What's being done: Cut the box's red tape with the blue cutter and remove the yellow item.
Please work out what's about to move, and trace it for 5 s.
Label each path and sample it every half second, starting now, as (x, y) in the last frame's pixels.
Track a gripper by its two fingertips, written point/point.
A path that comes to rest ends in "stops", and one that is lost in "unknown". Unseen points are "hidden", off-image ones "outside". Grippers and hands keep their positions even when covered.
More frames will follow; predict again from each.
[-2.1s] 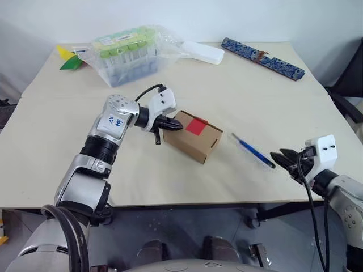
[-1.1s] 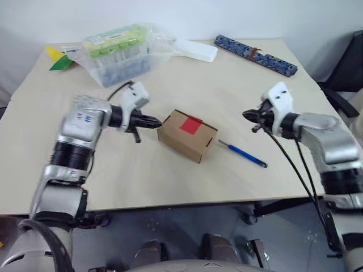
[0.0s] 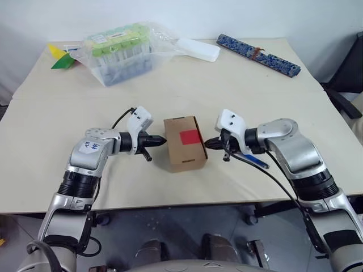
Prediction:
left gripper: (166, 141)/(166, 139) (162, 139)/(162, 137) (158, 137)/(158, 136) (159, 134)/(159, 133) (174, 132)/(173, 130) (181, 136)/(181, 135) (182, 138)/(182, 136) (182, 139)/(182, 137) (180, 140)/(180, 139) stops
right gripper: (204, 144)/(205, 143) (207, 144)/(207, 142) (214, 138)/(214, 137) (217, 134)/(218, 131) (204, 134)/(211, 125) (195, 140)/(211, 123) (200, 150)/(215, 133) (206, 166)/(217, 146) (204, 170)/(215, 152) (199, 169)/(209, 157) (199, 160)/(203, 158)

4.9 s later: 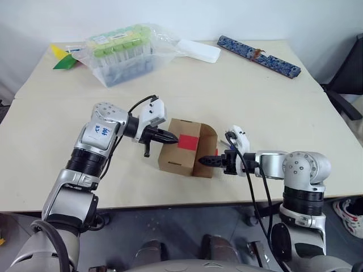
cardboard box with red tape: (188, 149) (188, 147) (188, 142) (189, 136) (193, 135) (198, 135) (197, 136) (199, 138) (201, 144) stops
left gripper: (178, 141)/(178, 139) (178, 141)/(178, 139) (174, 138)/(174, 137) (173, 151)/(173, 149) (175, 151)/(175, 149) (160, 132)/(160, 130) (184, 132)/(184, 131) (176, 138)/(176, 136) (168, 150)/(168, 148) (165, 96)/(165, 94) (185, 135)/(185, 133)
right gripper: (199, 160)/(202, 158) (202, 158)/(205, 155) (204, 148)/(206, 147) (196, 133)/(199, 131) (199, 131)/(201, 129) (205, 131)/(208, 130) (205, 131)/(207, 130) (213, 135)/(216, 133) (223, 146)/(225, 143) (220, 141)/(222, 138) (221, 140)/(223, 138)

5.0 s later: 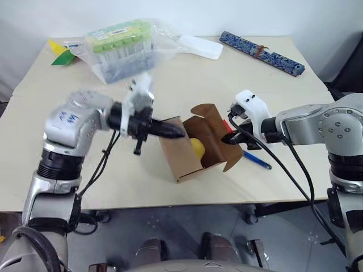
yellow plush toy: (193, 152) (191, 152) (187, 151) (185, 152) (186, 154) (187, 154) (188, 154) (191, 153) (187, 150) (181, 148) (172, 148)
left gripper: (185, 135)/(185, 133) (180, 147)/(180, 145) (169, 150)/(169, 148) (168, 150)/(168, 148) (167, 146)/(167, 144) (159, 141)/(159, 139) (150, 135)/(150, 133) (166, 127)/(166, 125) (167, 138)/(167, 136) (164, 147)/(164, 146) (159, 157)/(159, 155)
right gripper: (221, 140)/(223, 138) (221, 139)/(223, 136) (223, 137)/(225, 135) (225, 142)/(227, 140) (220, 144)/(223, 142) (219, 143)/(221, 141) (218, 142)/(220, 140) (221, 140)/(223, 138) (224, 135)/(227, 134) (229, 133)/(231, 131) (225, 146)/(227, 144)

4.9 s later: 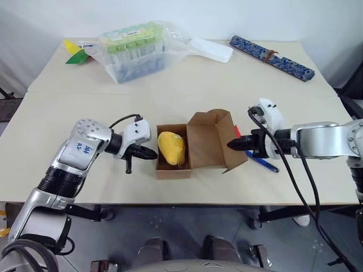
cardboard box with red tape: (199, 146) (196, 148) (204, 147) (208, 147) (208, 147) (209, 147) (211, 146) (214, 146) (214, 146) (213, 156) (219, 153)
yellow plush toy: (172, 148) (175, 147) (179, 148) (179, 148) (179, 148) (179, 148) (182, 147) (185, 147) (185, 147) (187, 150) (201, 129)
left gripper: (158, 157)/(158, 155) (163, 156)/(163, 155) (164, 157)/(164, 155) (161, 156)/(161, 155) (152, 150)/(152, 143) (165, 142)/(164, 118) (167, 139)/(169, 114) (169, 135)/(175, 110) (179, 150)/(189, 123) (183, 155)/(190, 138) (199, 126)/(200, 116)
right gripper: (227, 144)/(229, 143) (218, 153)/(221, 151) (216, 157)/(234, 136) (234, 149)/(251, 129) (242, 136)/(256, 112) (229, 154)/(239, 128) (229, 156)/(242, 130) (229, 157)/(246, 133) (231, 158)/(248, 135) (232, 161)/(249, 137) (236, 159)/(252, 133)

